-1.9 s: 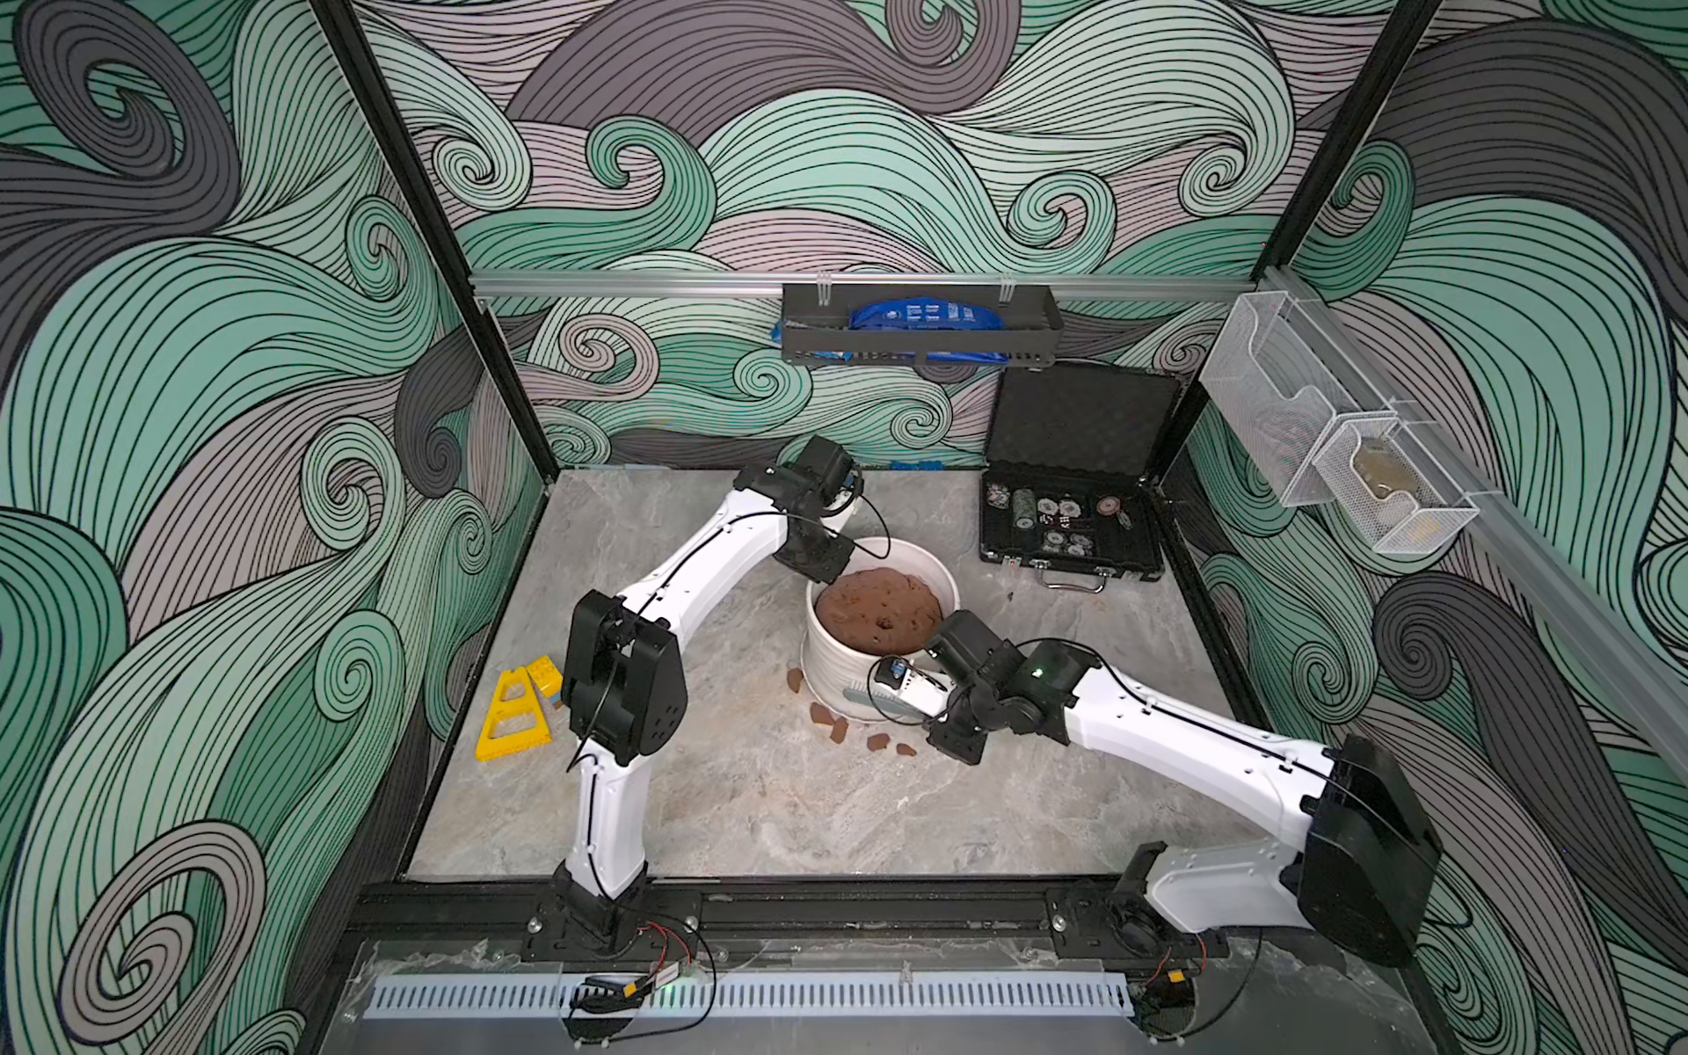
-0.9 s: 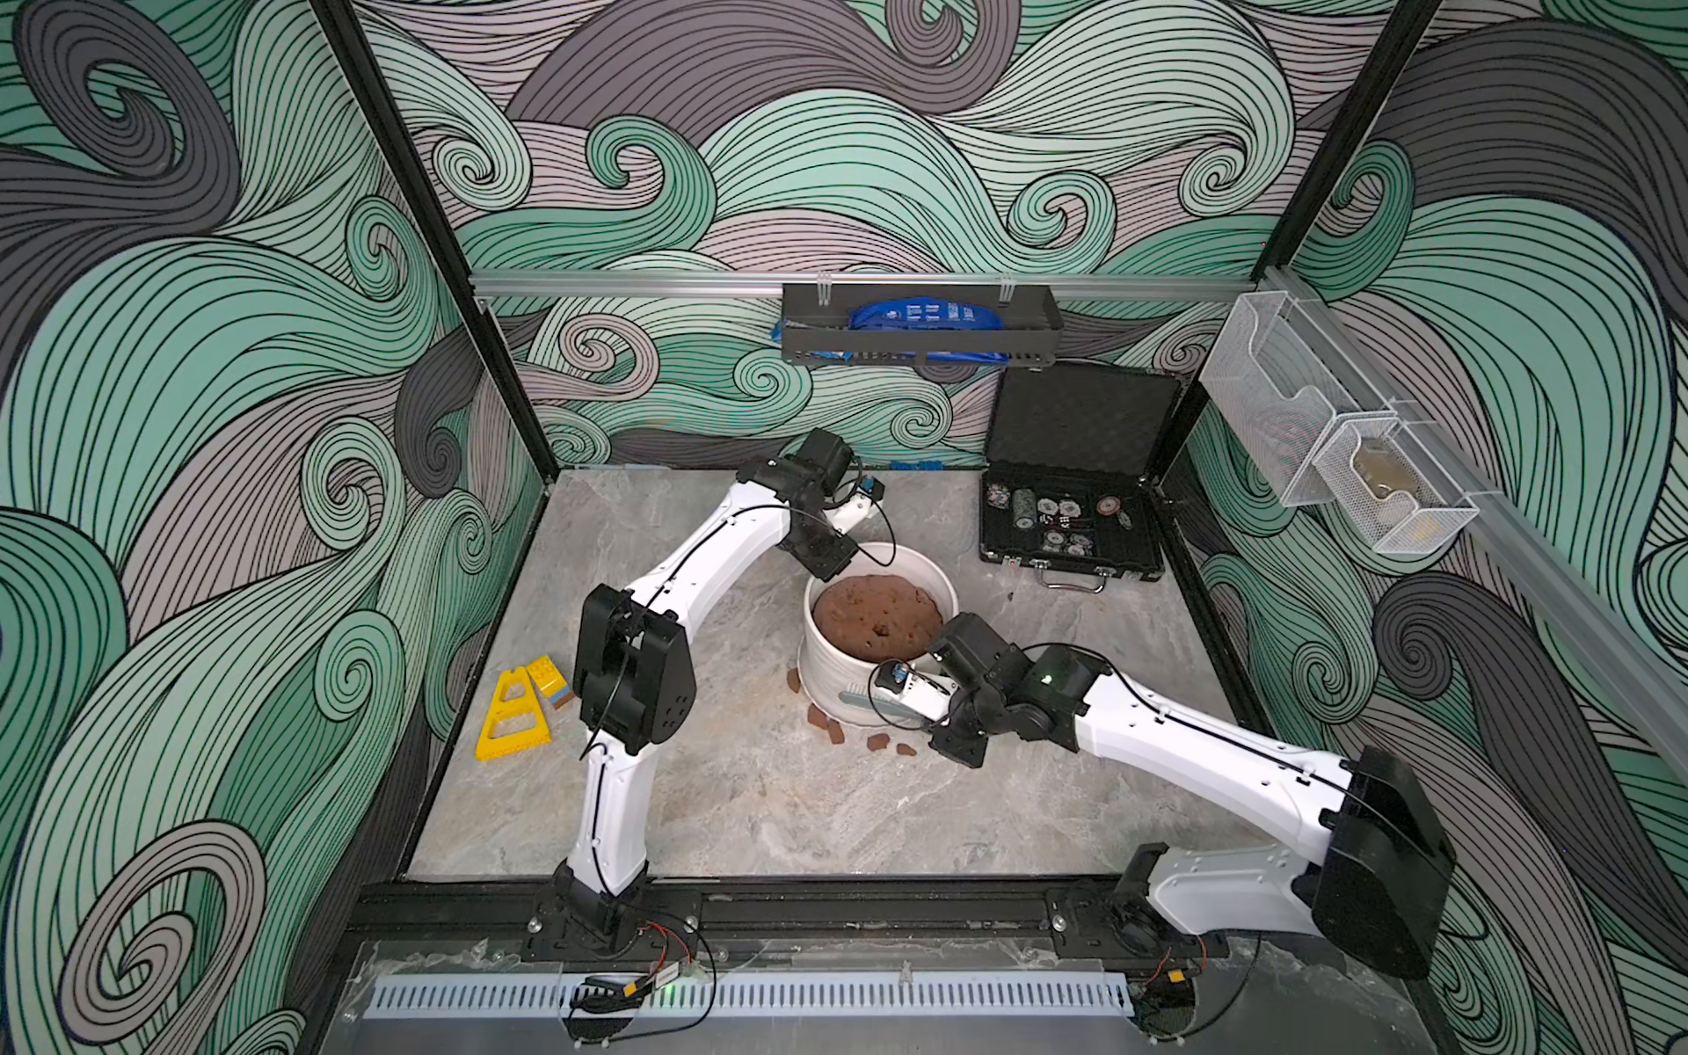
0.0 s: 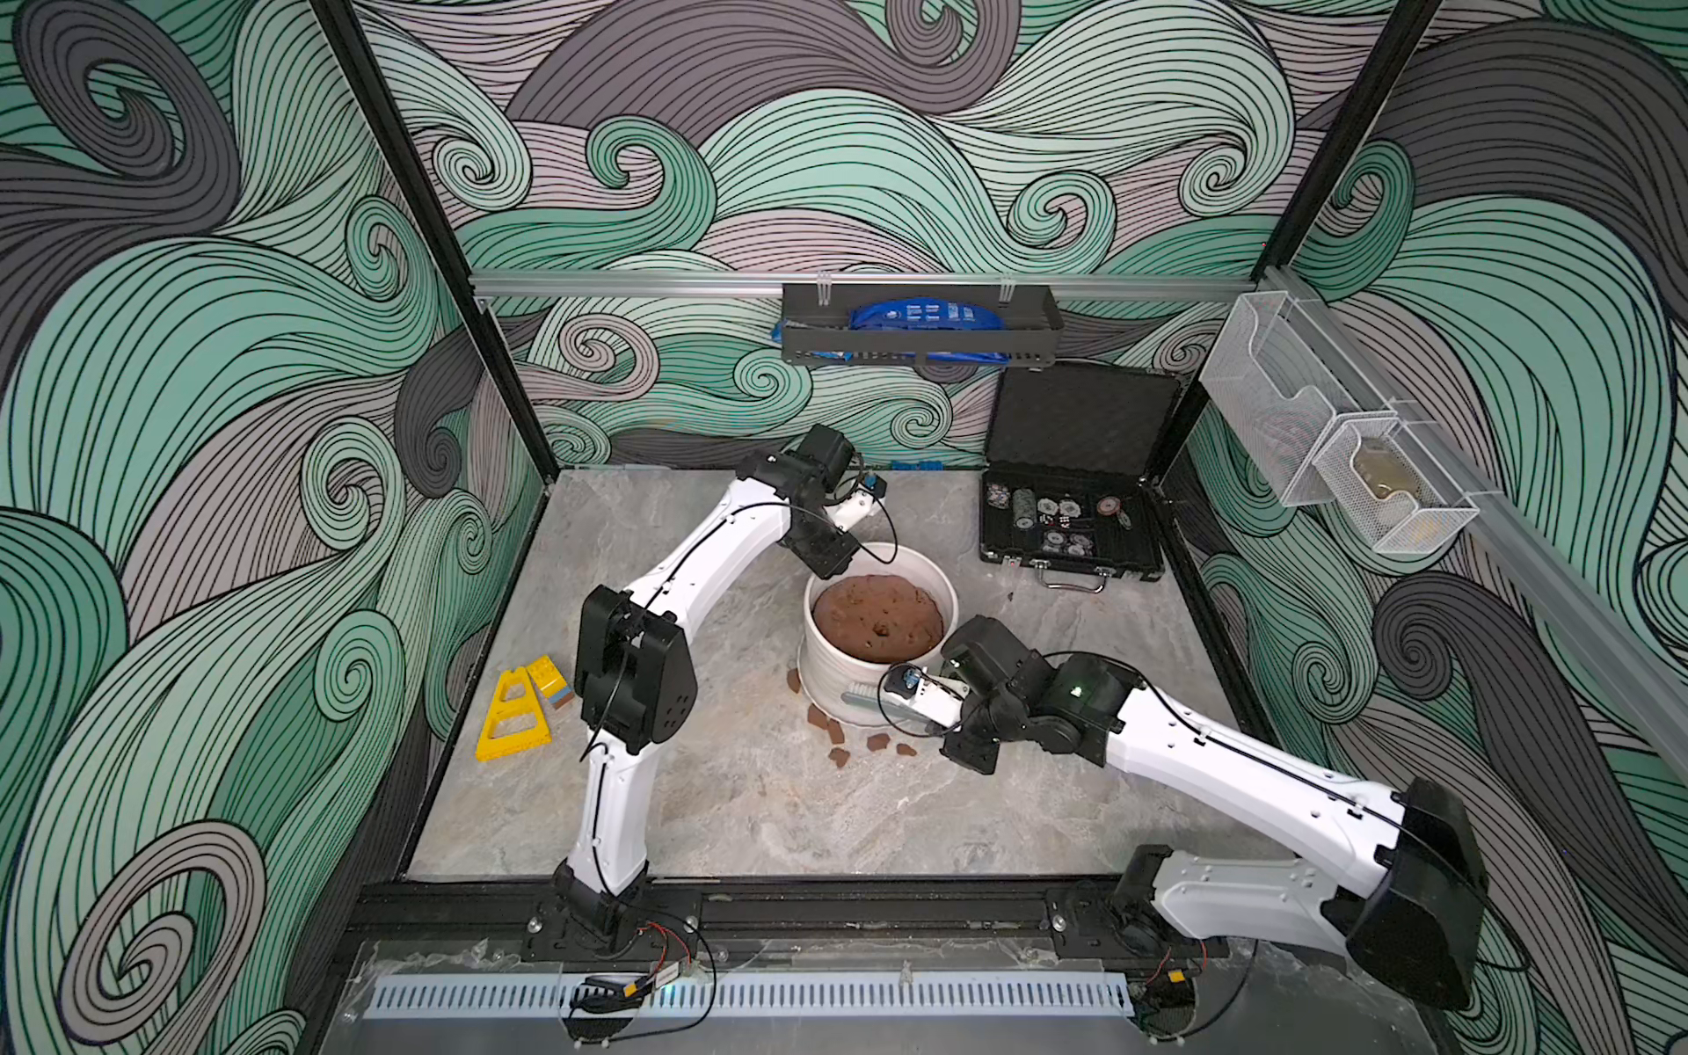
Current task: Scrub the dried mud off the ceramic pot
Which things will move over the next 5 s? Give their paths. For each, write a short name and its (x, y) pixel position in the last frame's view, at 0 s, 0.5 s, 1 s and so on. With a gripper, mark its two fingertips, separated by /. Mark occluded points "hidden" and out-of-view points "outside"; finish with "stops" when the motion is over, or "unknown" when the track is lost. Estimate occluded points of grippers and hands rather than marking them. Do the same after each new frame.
robot's left gripper: (831, 558)/(844, 571) (787, 551)/(832, 565) (784, 618)/(831, 614) (804, 636)/(826, 631) (810, 633)/(817, 631) (807, 608)/(815, 608) (809, 588)/(817, 590) (809, 588)/(817, 589) (809, 588)/(817, 589) (811, 575)/(818, 578) (817, 565)/(823, 568)
robot's right gripper: (930, 730)/(931, 726) (933, 723)/(934, 719) (932, 724)/(933, 720) (932, 723)/(933, 719) (926, 723)/(927, 720) (921, 725)/(922, 721) (916, 734)/(917, 730) (899, 736)/(900, 733) (896, 760)/(898, 758) (892, 763)/(894, 760) (913, 714)/(914, 711)

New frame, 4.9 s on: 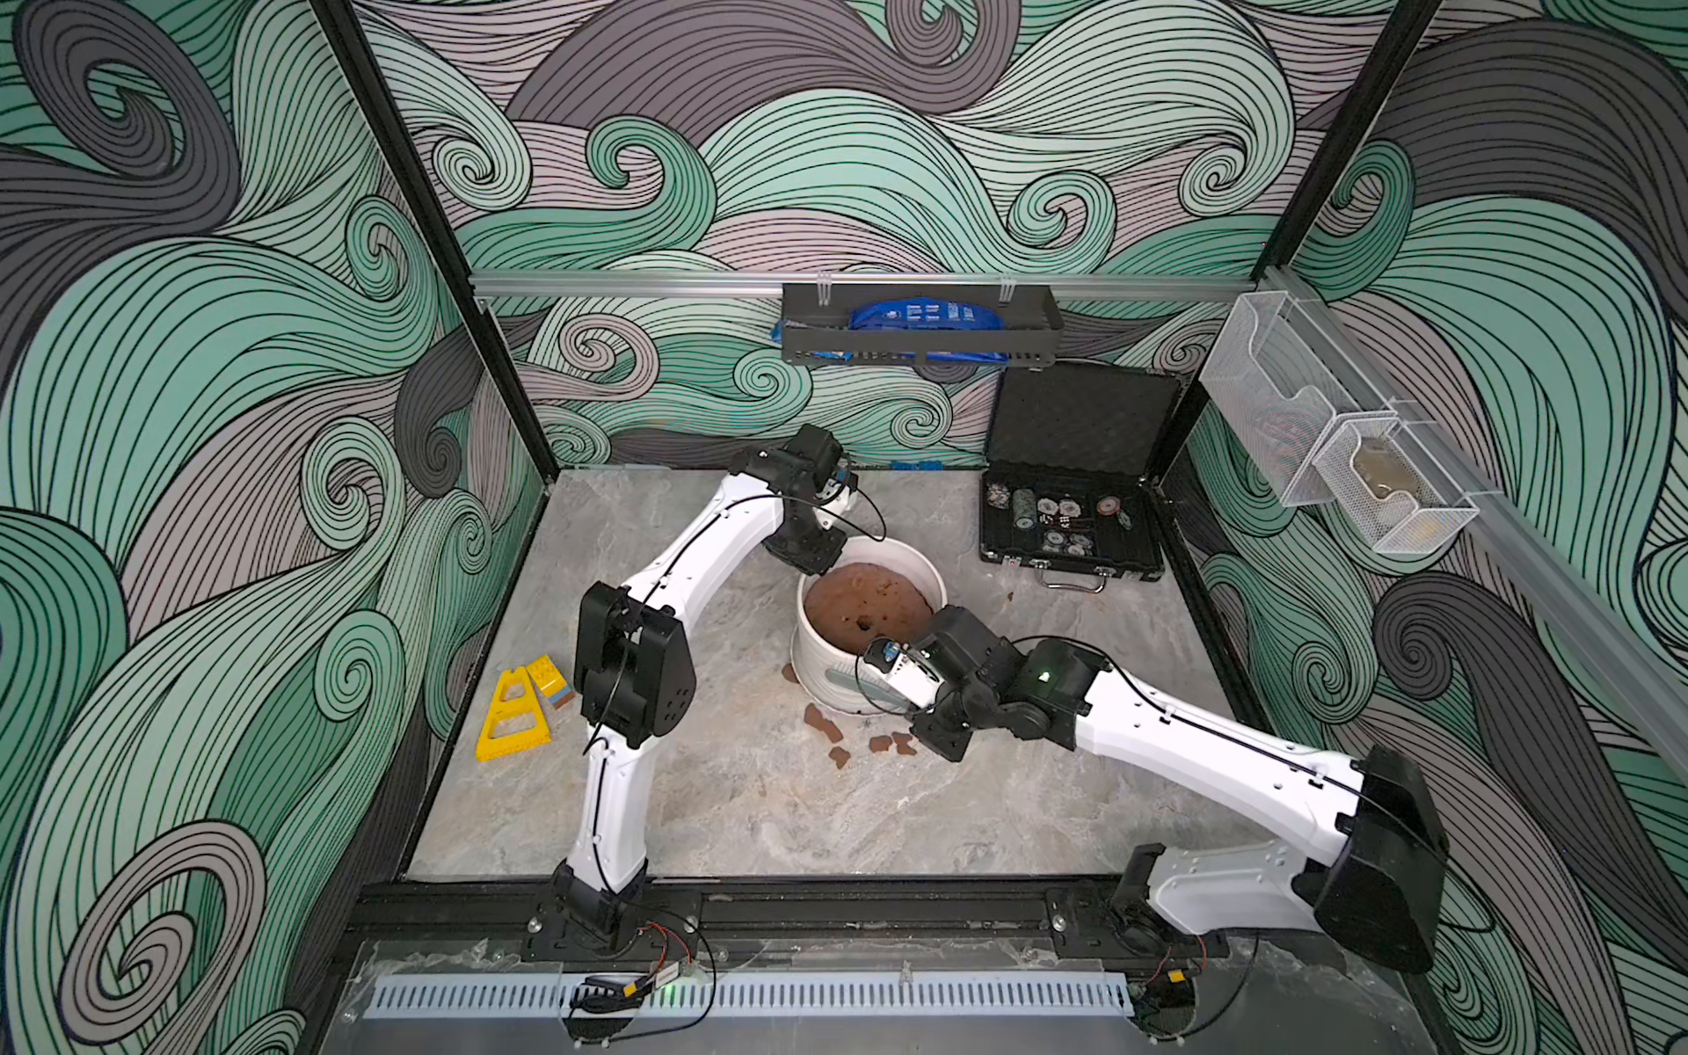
grey-green scrub brush: (878, 696) (894, 707) (892, 711) (887, 705) (881, 696) (881, 696) (879, 699) (880, 695) (881, 691) (892, 680) (903, 663)
robot's left gripper: (816, 566)/(822, 569) (818, 563)/(824, 566) (820, 560)/(826, 564) (830, 555)/(835, 560) (838, 550)/(842, 556) (817, 520)/(846, 542) (762, 574)/(813, 576) (769, 606)/(799, 602) (783, 610)/(796, 609) (783, 601)/(792, 601) (796, 572)/(803, 575)

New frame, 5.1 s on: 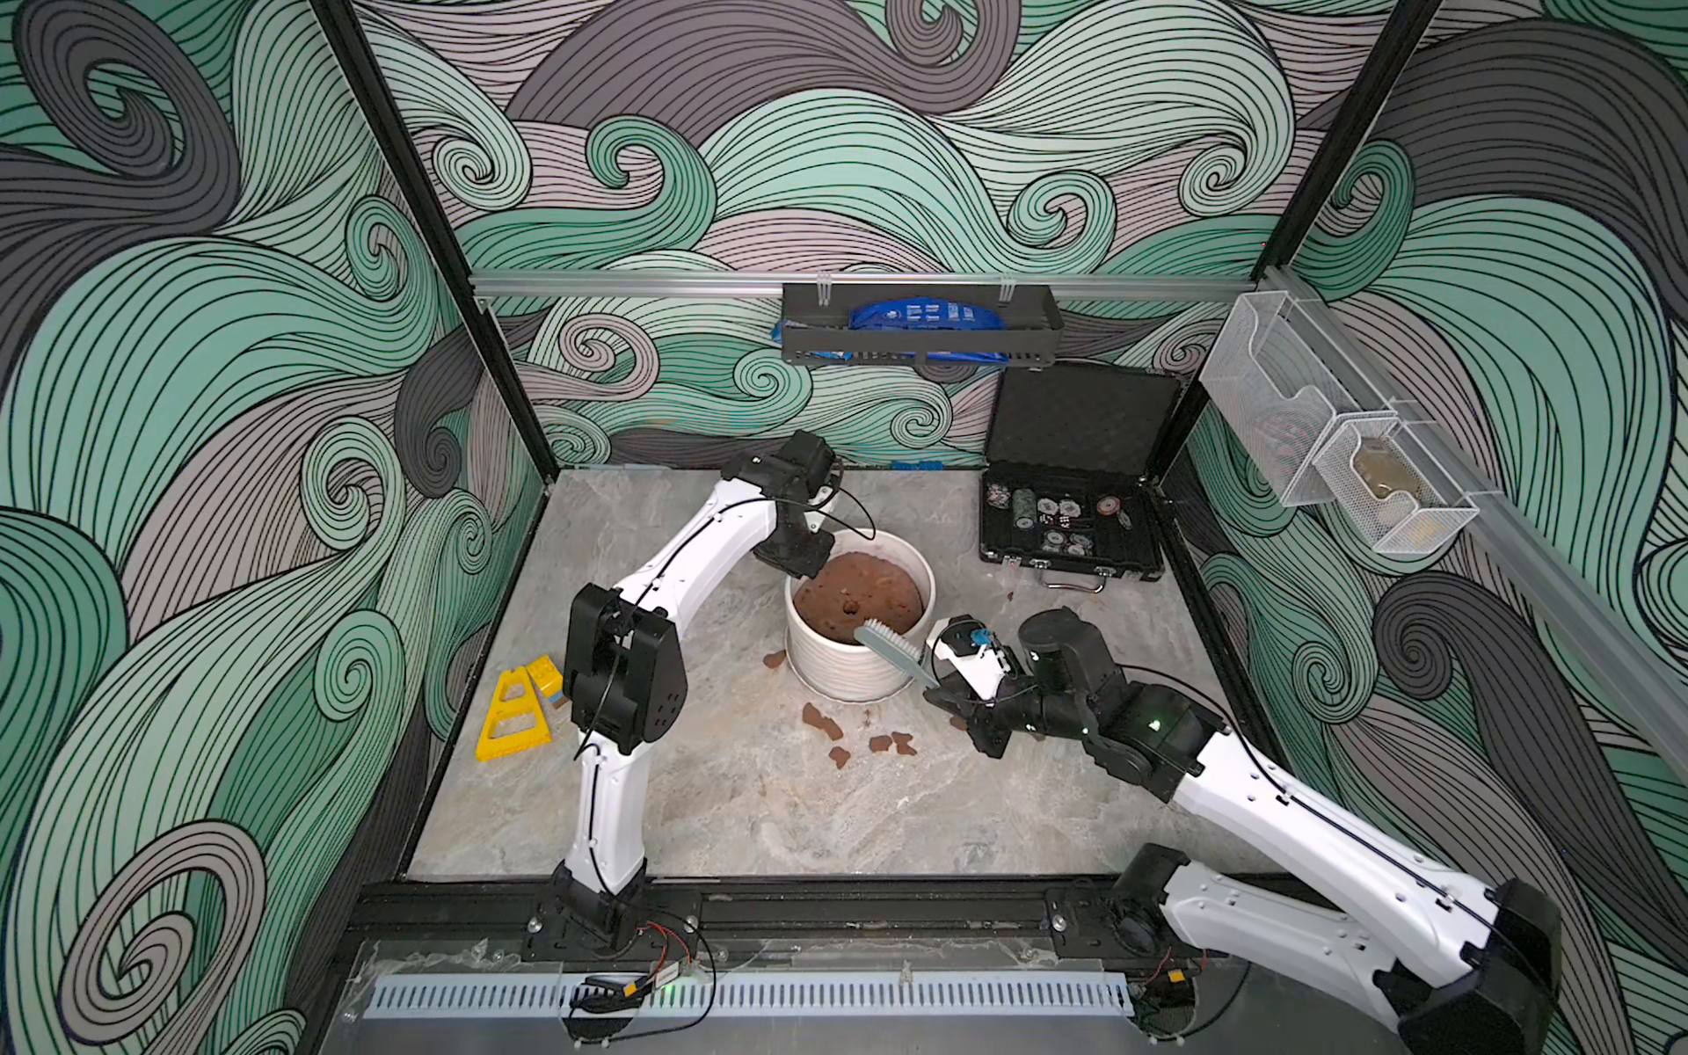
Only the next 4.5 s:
grey-green scrub brush: (905, 659) (920, 646) (973, 632) (994, 640) (990, 659) stops
robot's left gripper: (801, 568)/(808, 571) (818, 563)/(824, 568) (820, 538)/(843, 559) (767, 514)/(825, 542) (705, 575)/(772, 591) (669, 590)/(737, 599) (630, 603)/(695, 601) (637, 577)/(702, 577) (635, 589)/(701, 589) (627, 601)/(693, 598)
robot's right gripper: (926, 695)/(928, 691) (933, 685)/(935, 683) (977, 654)/(980, 653) (986, 676)/(988, 677) (985, 678)/(992, 679) (987, 635)/(1024, 644) (1050, 612)/(1112, 626) (1060, 593)/(1124, 602) stops

